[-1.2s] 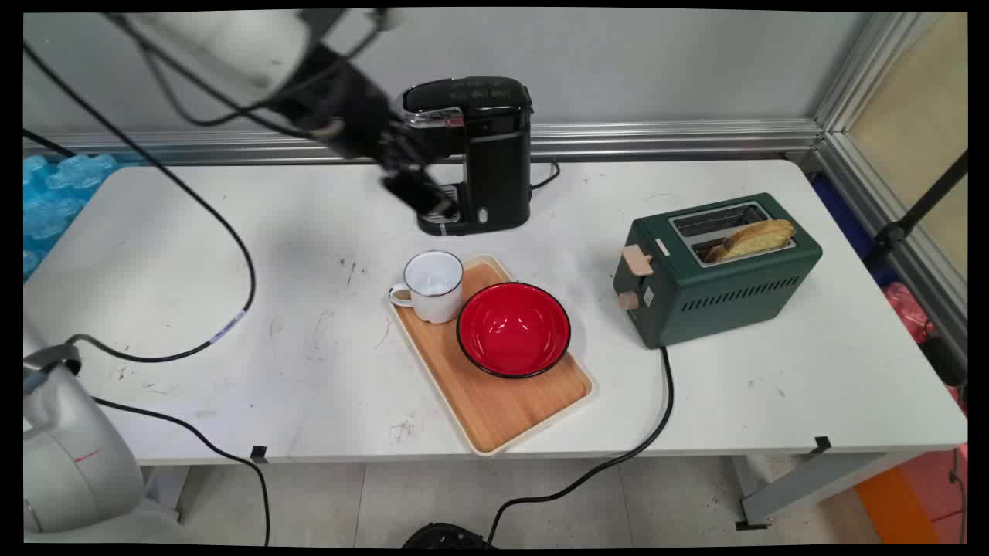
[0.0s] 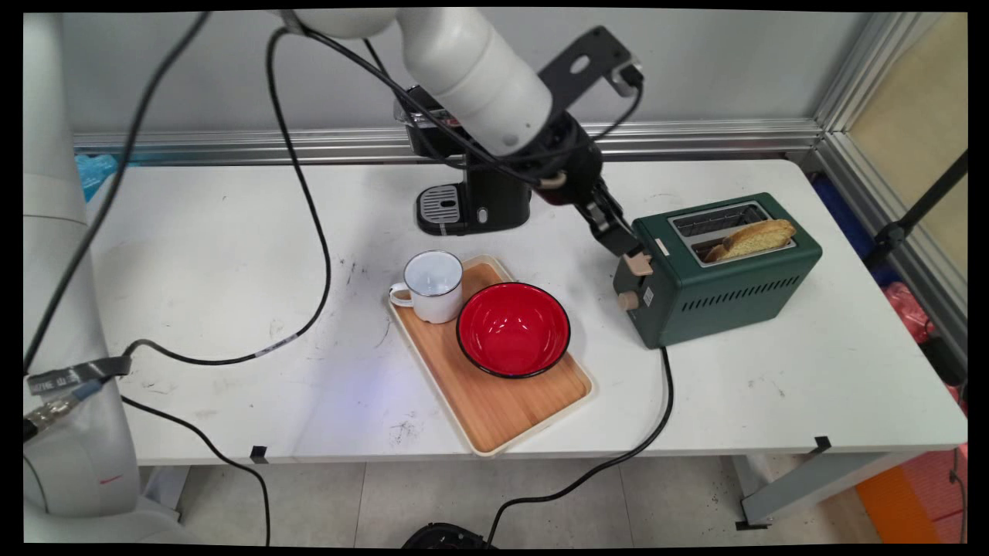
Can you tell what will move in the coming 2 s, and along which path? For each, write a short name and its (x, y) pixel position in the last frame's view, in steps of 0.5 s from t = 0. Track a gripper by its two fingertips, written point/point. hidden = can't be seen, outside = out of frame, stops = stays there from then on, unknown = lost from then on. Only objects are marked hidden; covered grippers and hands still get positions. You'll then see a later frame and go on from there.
beige toaster lever: (637, 259) (637, 261) (637, 264) (636, 275) (635, 283)
black robot gripper: (635, 258)/(640, 250) (633, 261)/(638, 254) (632, 266)/(637, 258) (631, 276)/(636, 269) (630, 284)/(635, 276)

